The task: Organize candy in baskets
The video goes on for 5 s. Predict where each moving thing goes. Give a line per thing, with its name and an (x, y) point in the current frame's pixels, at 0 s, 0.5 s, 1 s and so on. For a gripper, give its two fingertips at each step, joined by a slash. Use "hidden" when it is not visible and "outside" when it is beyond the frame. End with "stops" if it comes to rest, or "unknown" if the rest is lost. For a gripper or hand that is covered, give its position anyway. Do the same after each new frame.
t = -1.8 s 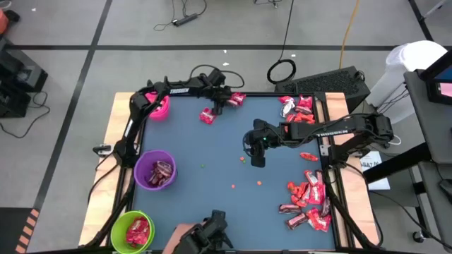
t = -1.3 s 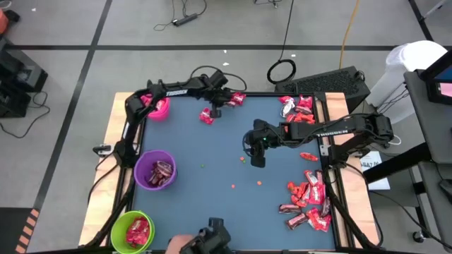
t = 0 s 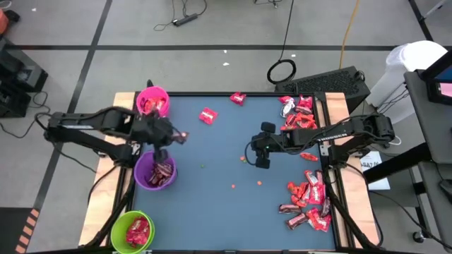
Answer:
brown wrapped candy bar: (180, 138) (165, 164) (164, 166) stops
orange wrapped candy: (288, 128) (288, 128) (288, 128) hidden (288, 128) (288, 128) (281, 128) (255, 130) (237, 137) (230, 146) (225, 152)
robot's left gripper: (173, 139)/(174, 140) (155, 162)/(156, 162) (155, 156)/(157, 163) (174, 146)/(175, 156) (185, 141)/(186, 151) (192, 141)/(193, 151) (197, 140)/(199, 150) (209, 135)/(211, 145) (217, 132)/(218, 141) (217, 133)/(218, 142) (215, 137)/(216, 146)
robot's right gripper: (252, 149)/(253, 142) (252, 149)/(253, 142) (252, 149)/(254, 139) (271, 140)/(275, 131) (289, 134)/(293, 128) (289, 131)/(292, 127) (288, 130)/(288, 130) (255, 130)/(255, 130) (232, 132)/(232, 132) (231, 137)/(231, 136) (229, 156)/(231, 148)

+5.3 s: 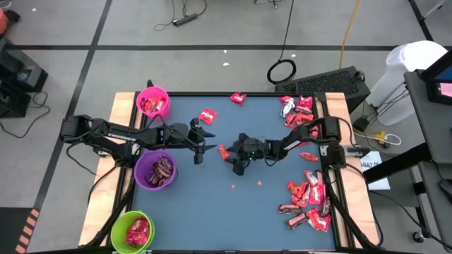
orange wrapped candy: (224, 152) (222, 148) (222, 143) (221, 136) (219, 135) (217, 135) (209, 127) (189, 111) hidden hidden hidden
robot's left gripper: (215, 137)/(216, 146) (215, 137)/(216, 146) (215, 137)/(216, 146) (216, 130)/(218, 138) (219, 132)/(221, 140) (220, 135)/(221, 140) (211, 127)/(213, 131) (180, 108)/(183, 112) (153, 93)/(156, 95) (151, 94)/(158, 99) (180, 97)/(186, 106)
robot's right gripper: (225, 159)/(227, 150) (224, 154)/(224, 153) (226, 143)/(226, 143) (227, 138)/(227, 138) (224, 137)/(224, 137) (222, 139)/(222, 139) (227, 147)/(229, 140) (235, 142)/(237, 136) stops

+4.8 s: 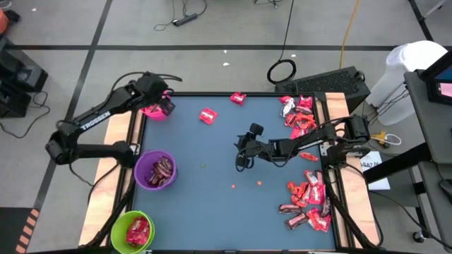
orange wrapped candy: (297, 118) (297, 118) hidden hidden hidden hidden hidden hidden hidden hidden (237, 137)
robot's left gripper: (159, 91)/(168, 98) (193, 112)/(196, 122) (200, 127)/(202, 137) (200, 129)/(201, 139) (200, 130)/(202, 141) (200, 130)/(202, 141) (200, 130)/(202, 141) (200, 130)/(202, 141) (200, 130)/(202, 141) (200, 130)/(202, 140) (201, 124)/(204, 134)
robot's right gripper: (235, 143)/(238, 136) (245, 135)/(248, 129) (279, 121)/(289, 114) (287, 121)/(298, 116) (291, 122)/(296, 119) (293, 122)/(293, 122) (278, 135)/(278, 135) (271, 142)/(274, 140) (274, 140)/(282, 133) (273, 138)/(274, 136) (242, 141)/(243, 140)

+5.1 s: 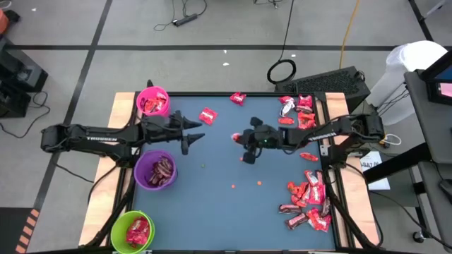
orange wrapped candy: (237, 137) (228, 135) (223, 134) (222, 135) (219, 133) (205, 123) hidden hidden hidden hidden hidden
robot's left gripper: (202, 125)/(205, 135) (213, 130)/(214, 140) (221, 130)/(222, 139) (222, 133)/(223, 138) (222, 134)/(222, 136) (206, 122)/(207, 124) (171, 101)/(173, 103) (156, 93)/(159, 94) (153, 91)/(161, 96) (188, 103)/(192, 112) (197, 117)/(200, 127)
robot's right gripper: (235, 141)/(236, 139) (227, 137)/(228, 135) (221, 138)/(221, 136) (220, 140)/(221, 138) (221, 142)/(222, 135) (237, 145)/(238, 136) (241, 145)/(242, 137) (241, 145)/(242, 138) (241, 145)/(242, 138) (259, 134)/(263, 128) (283, 126)/(289, 119)

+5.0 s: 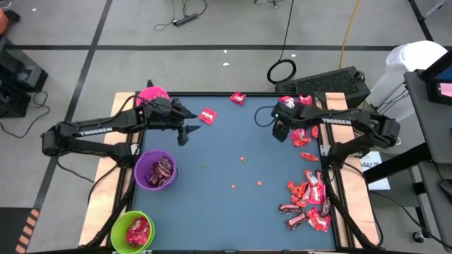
orange wrapped candy: hidden (285, 121) (283, 121) (266, 130) (246, 134) (230, 138) (224, 141) (222, 138) (213, 129) (193, 110) hidden
robot's left gripper: (197, 117)/(200, 127) (197, 117)/(200, 127) (198, 116)/(201, 126) (200, 117)/(203, 127) (216, 123)/(217, 135) (222, 131)/(222, 142) (226, 135)/(225, 147) (226, 138)/(226, 143) (218, 129)/(219, 133) (189, 103)/(191, 106) (160, 93)/(163, 95)
robot's right gripper: (283, 126)/(289, 119) (290, 125)/(296, 118) (289, 123)/(289, 122) (270, 132)/(270, 132) (249, 136)/(249, 136) (231, 140)/(231, 140) (224, 141)/(224, 141) (222, 141)/(222, 141) (232, 144)/(232, 136) (238, 144)/(240, 135) (239, 145)/(240, 136)

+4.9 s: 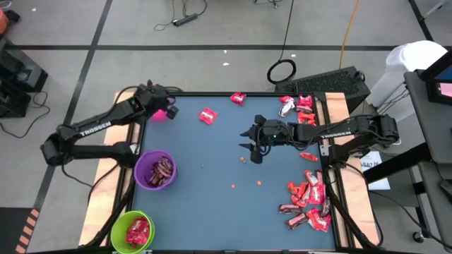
orange wrapped candy: hidden hidden hidden (302, 142) (302, 142) (302, 142) (303, 142) hidden (245, 139) (237, 137) (229, 136)
robot's left gripper: (164, 94)/(168, 96) (152, 91)/(156, 93) (171, 97)/(178, 103) (201, 112)/(203, 121) (201, 125)/(202, 133) (201, 125)/(202, 133) (201, 125)/(202, 133) (201, 124)/(202, 132) (204, 129)/(205, 138) (216, 134)/(216, 143) (223, 131)/(224, 140)
robot's right gripper: (239, 145)/(240, 136) (239, 144)/(240, 136) (239, 144)/(240, 136) (264, 135)/(268, 129) (290, 140)/(294, 135) (300, 143)/(305, 138) (304, 143)/(304, 142) (275, 143)/(275, 142) (242, 137)/(242, 137) (232, 134)/(232, 133) (229, 136)/(229, 136)

